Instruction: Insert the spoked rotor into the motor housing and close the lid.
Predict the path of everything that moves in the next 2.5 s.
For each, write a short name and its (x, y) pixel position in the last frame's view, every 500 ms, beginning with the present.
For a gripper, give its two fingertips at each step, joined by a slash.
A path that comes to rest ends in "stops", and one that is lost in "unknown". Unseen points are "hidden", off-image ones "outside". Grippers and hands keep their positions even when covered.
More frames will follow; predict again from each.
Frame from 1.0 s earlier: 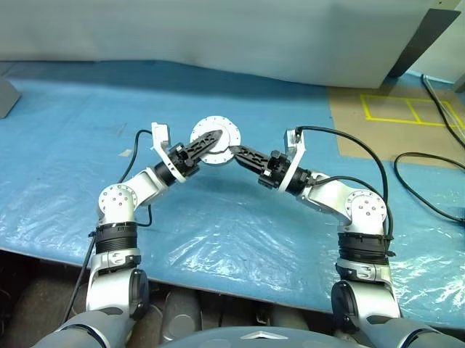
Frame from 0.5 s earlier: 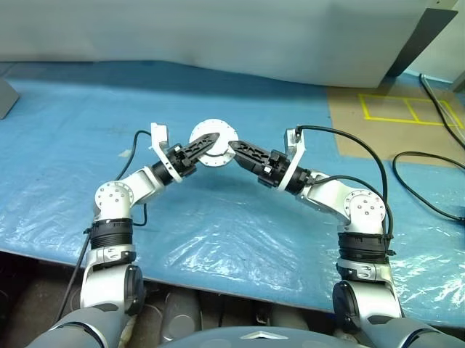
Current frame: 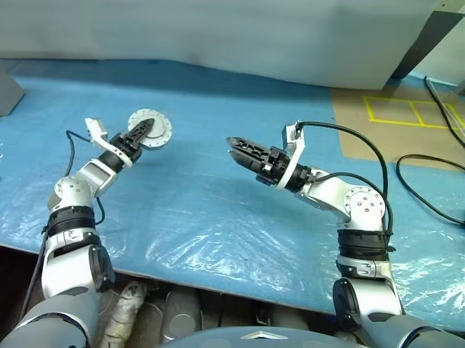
round silver motor housing with lid: (150, 129) (134, 147) (124, 151) (131, 148) (126, 150) (122, 152)
left gripper: (154, 119)/(152, 133) (139, 138)/(137, 150) (97, 146)/(96, 154) (130, 108)/(122, 121) (175, 127)/(177, 146) (219, 146)/(231, 170)
right gripper: (226, 139)/(228, 151) (225, 141)/(228, 152) (223, 141)/(226, 153) (232, 136)/(235, 142) (252, 143)/(245, 153) (271, 150)/(254, 165)

